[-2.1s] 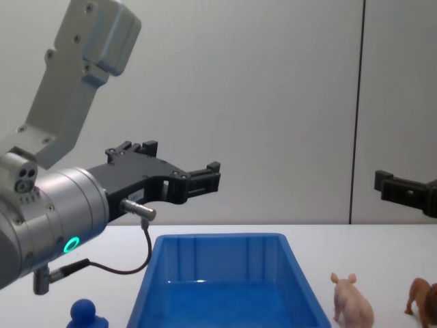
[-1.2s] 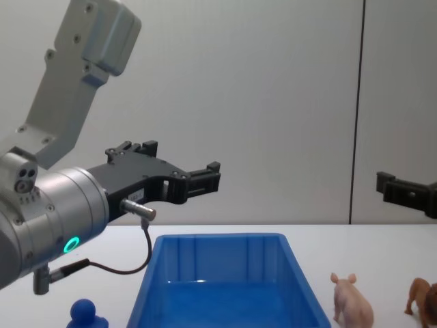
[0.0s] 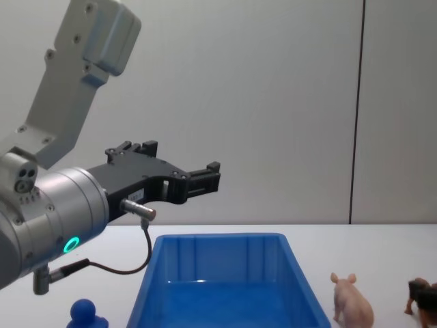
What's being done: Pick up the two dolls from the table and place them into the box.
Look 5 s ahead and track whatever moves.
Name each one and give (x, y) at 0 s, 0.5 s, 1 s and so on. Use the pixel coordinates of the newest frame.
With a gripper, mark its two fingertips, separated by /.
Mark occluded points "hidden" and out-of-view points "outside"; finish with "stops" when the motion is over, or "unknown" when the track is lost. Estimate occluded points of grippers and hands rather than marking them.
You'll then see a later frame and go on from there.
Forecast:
brown toy lion: (429, 303) (429, 303) (427, 295) (394, 234) (324, 206) (271, 282) (256, 307) (254, 310) stops
robot's right gripper: (412, 291)/outside (420, 307)/outside (425, 300)/outside (394, 238)/(417, 232) (323, 201)/(344, 195) (245, 223)/(274, 213) (246, 231)/(294, 214) (303, 232)/(354, 219) (340, 270)/(392, 258) (340, 309)/(388, 298) (344, 318)/(369, 313)

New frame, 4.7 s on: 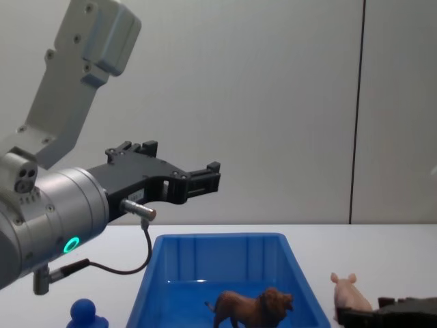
pink toy pig: (353, 305) (352, 296) (339, 240) (293, 193) (270, 275) (281, 286) stops
robot's left gripper: (154, 150)/(212, 171) (154, 150)/(212, 171) (154, 150)/(212, 171) (154, 150)/(212, 171) (154, 150)/(212, 171) (154, 150)/(212, 171) (154, 150)/(212, 171) (134, 160)/(193, 181) (83, 204)/(145, 221) (70, 246)/(131, 262) (67, 283)/(126, 299)
robot's right gripper: (338, 316)/(378, 307) (348, 313)/(367, 309) (338, 259)/(358, 253) (291, 207)/(310, 202) (235, 227)/(269, 216) (253, 231)/(299, 214) (305, 227)/(352, 211) (330, 226)/(377, 210) (337, 226)/(385, 210) stops

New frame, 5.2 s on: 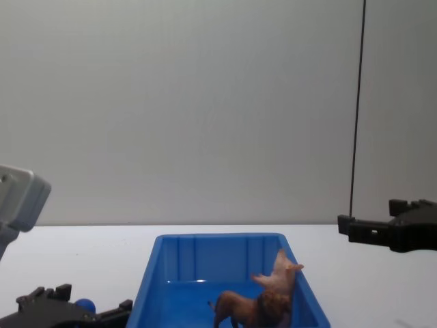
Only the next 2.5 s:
blue toy figure: (87, 320) (90, 320) (91, 314) (106, 245) (173, 210) (257, 284)
robot's left gripper: (67, 292)/(124, 309) (73, 310)/(123, 325) (80, 312)/(110, 322) (94, 242)/(118, 250) (151, 179)/(187, 193) (209, 152)/(263, 172)

